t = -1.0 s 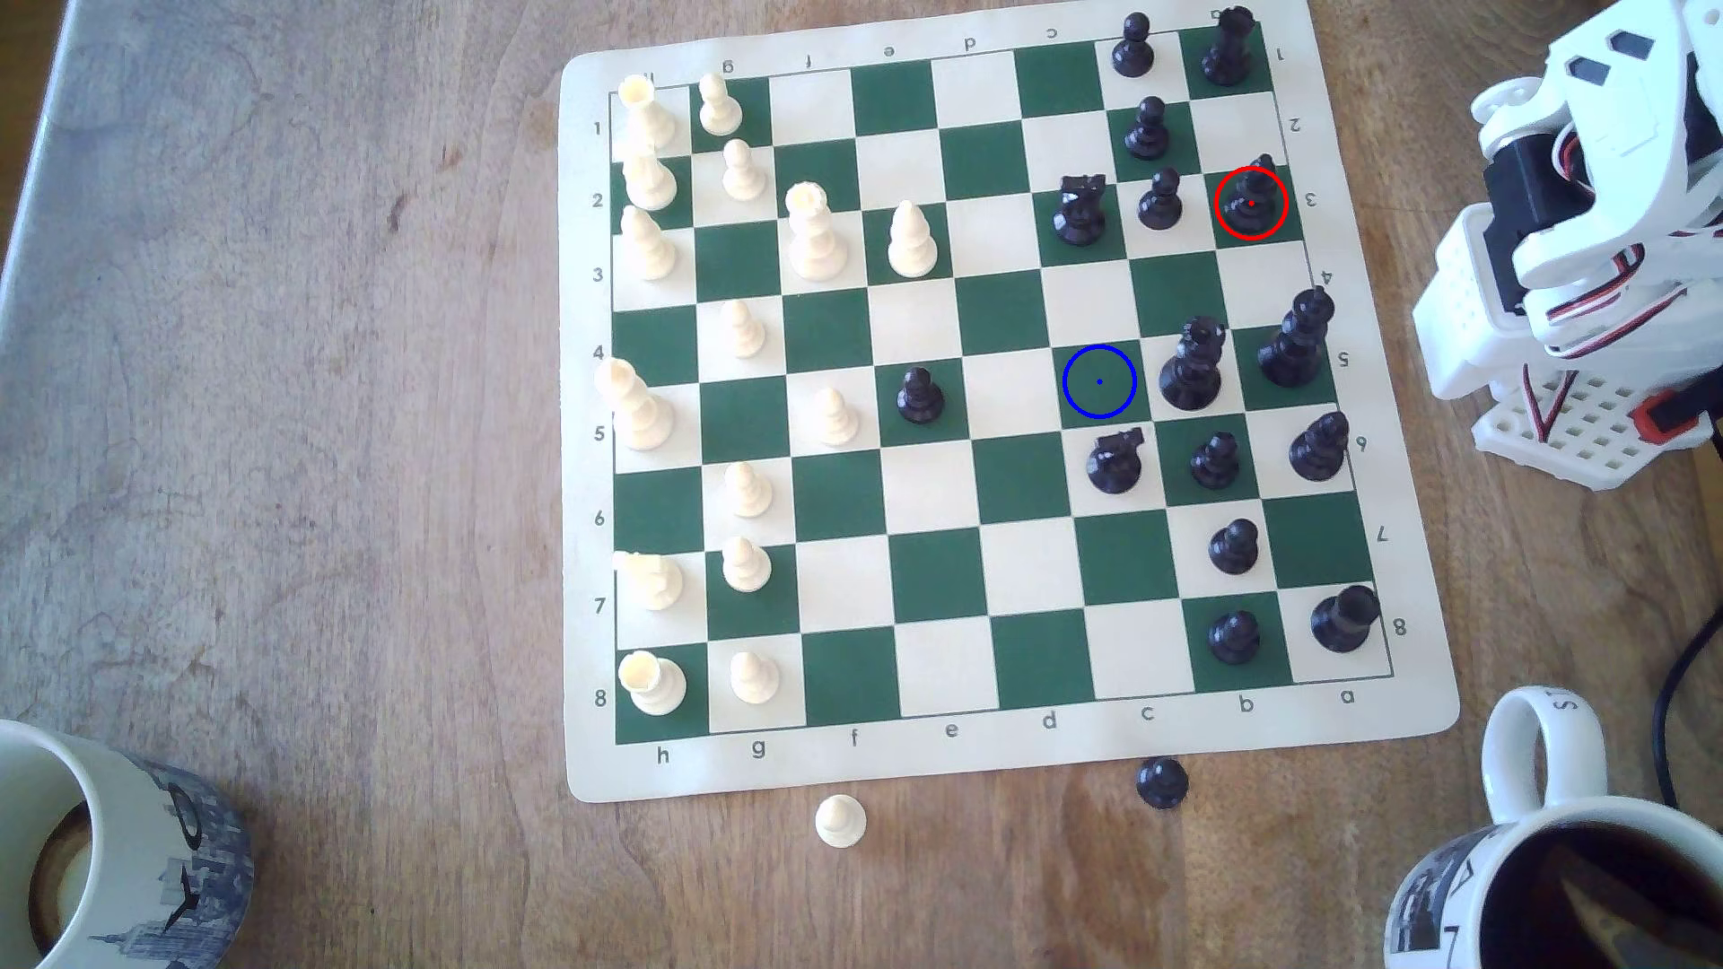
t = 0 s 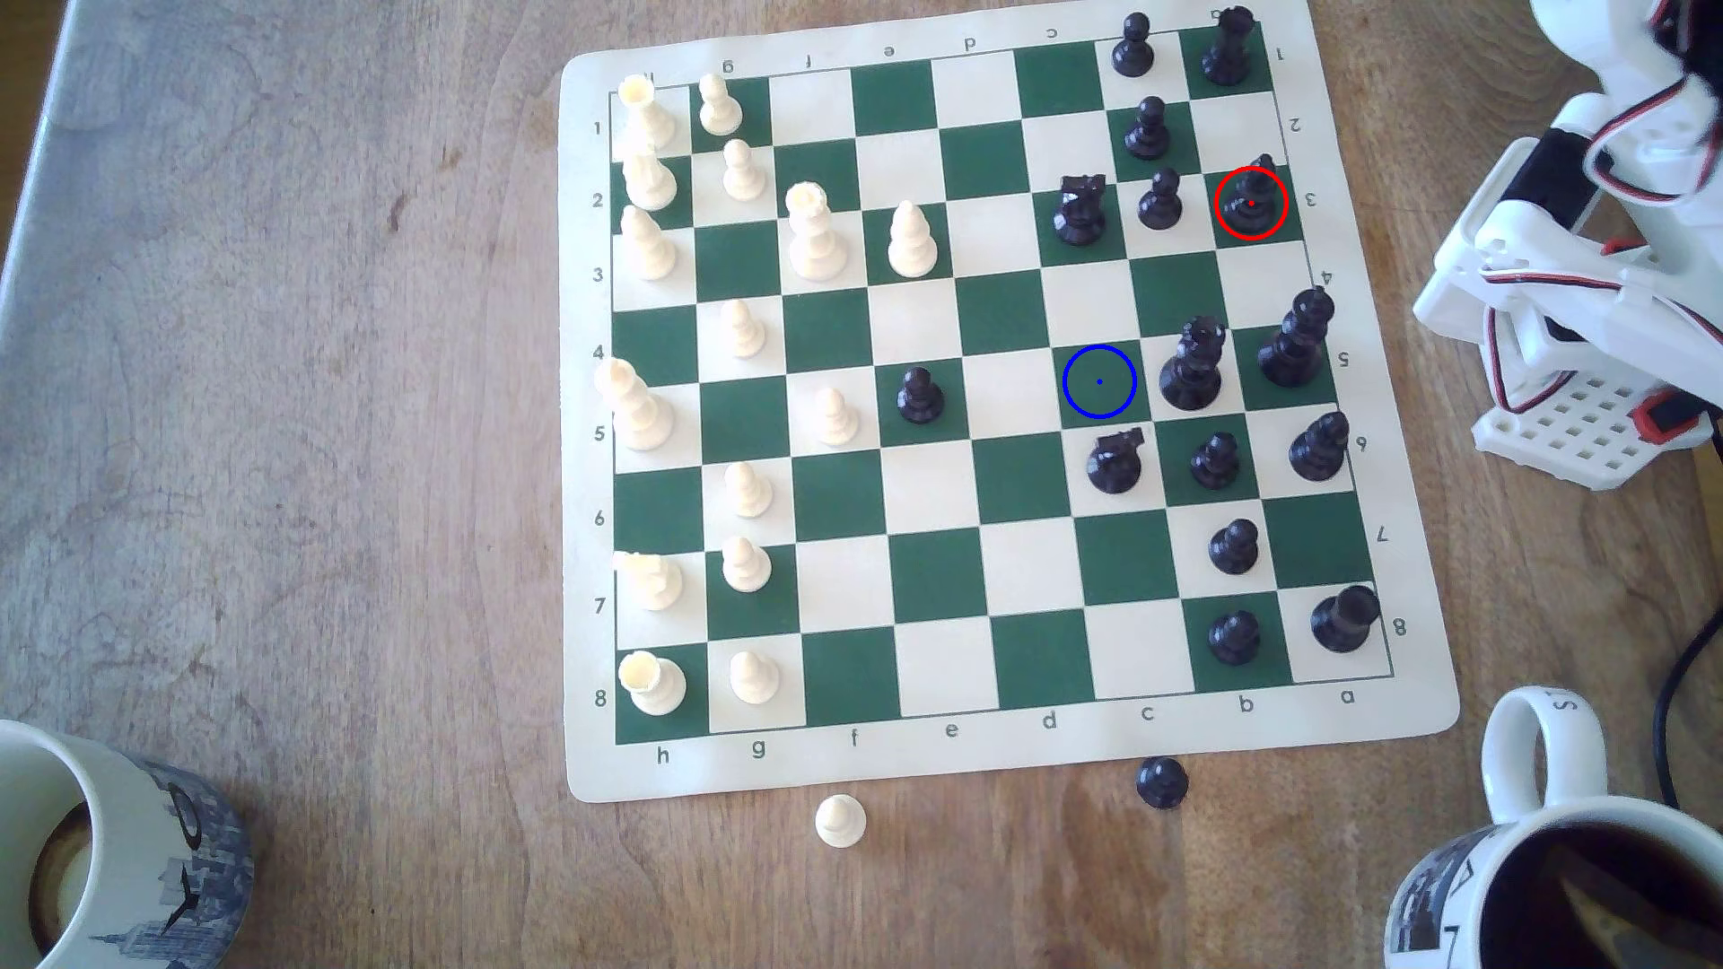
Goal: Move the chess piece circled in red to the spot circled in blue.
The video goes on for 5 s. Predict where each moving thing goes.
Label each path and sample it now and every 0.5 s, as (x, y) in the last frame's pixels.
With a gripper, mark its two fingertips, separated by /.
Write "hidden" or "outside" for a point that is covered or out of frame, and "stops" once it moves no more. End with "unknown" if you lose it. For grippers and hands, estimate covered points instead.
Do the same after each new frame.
black chess bishop: (1252, 197) (1252, 197) (1252, 197) (1252, 197) (1252, 197) (1252, 197) (1252, 197) (1242, 187) (1226, 172) (1209, 156) (1166, 235)
gripper: outside outside (1296, 67)/(1327, 35) (1267, 129)/(1295, 99) (1277, 188)/(1304, 155) (1245, 176)/(1271, 144) (1236, 191)/(1254, 167) (1227, 194)/(1238, 177) (1244, 191)/(1253, 178) (1232, 126)/(1241, 111) (1121, 278)/(1124, 261)

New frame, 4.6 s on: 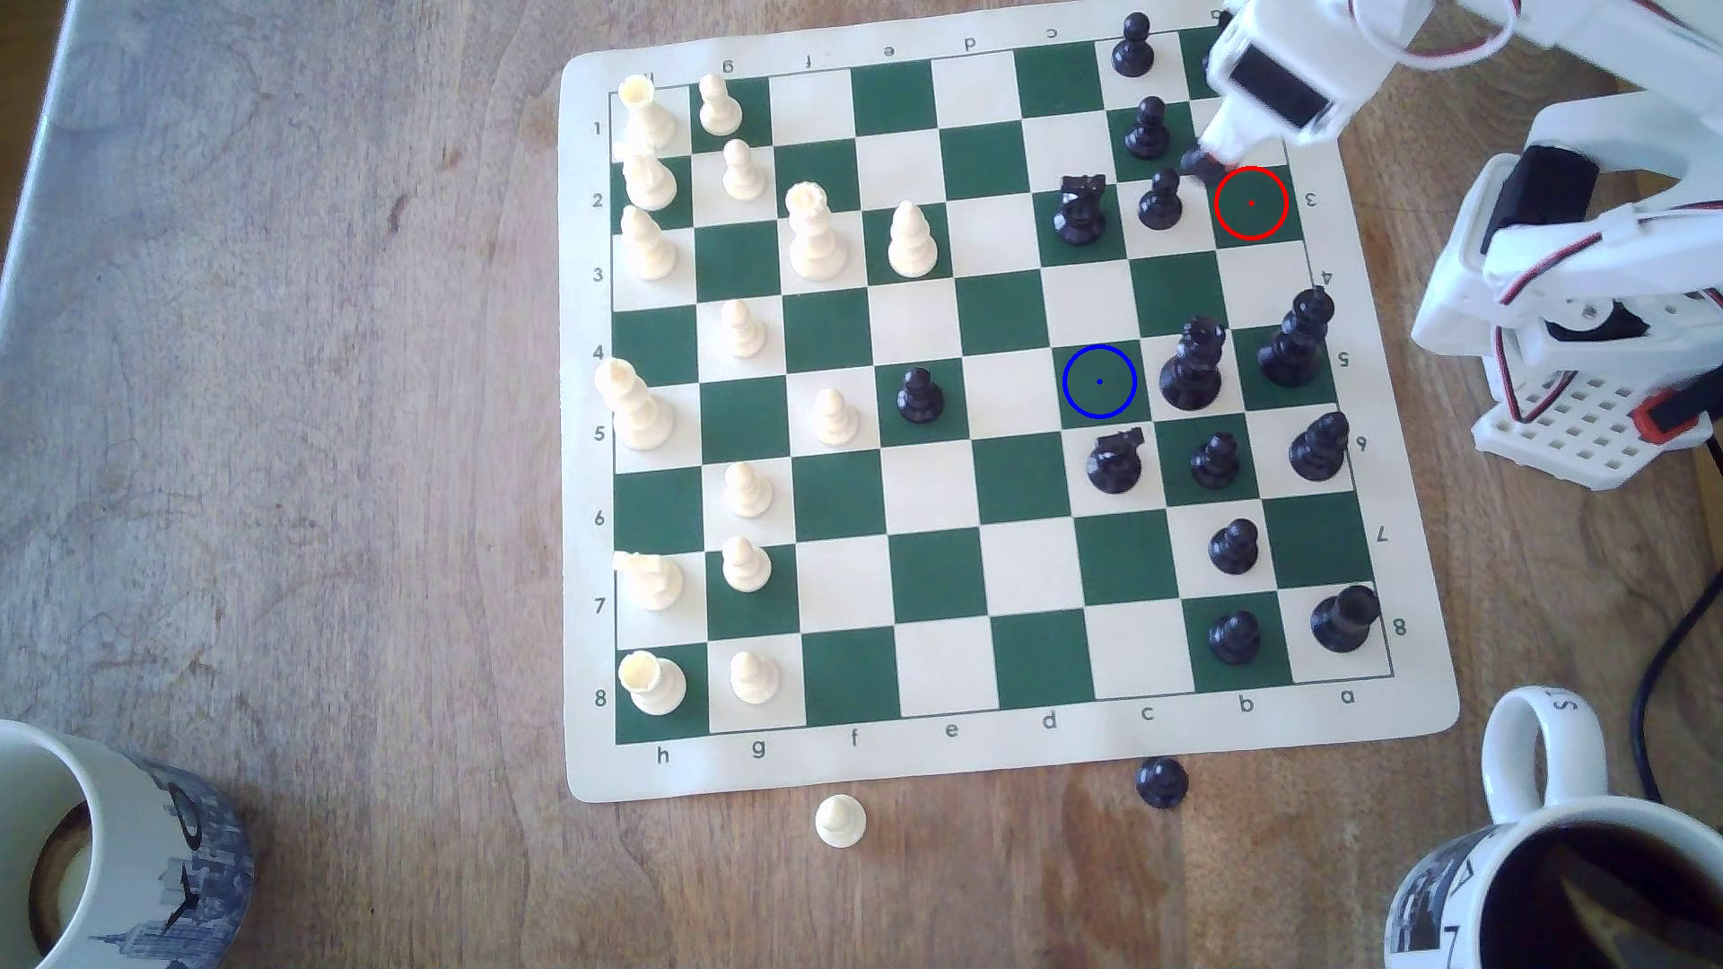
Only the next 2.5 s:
black chess bishop: (1206, 153) (1156, 256) (1107, 358) (1104, 371) stops
gripper: (1206, 152)/(1213, 137) (1102, 296)/(1105, 279) (1097, 364)/(1098, 347) (1096, 384)/(1097, 367) (1096, 392)/(1097, 375) (1100, 393)/(1102, 353)

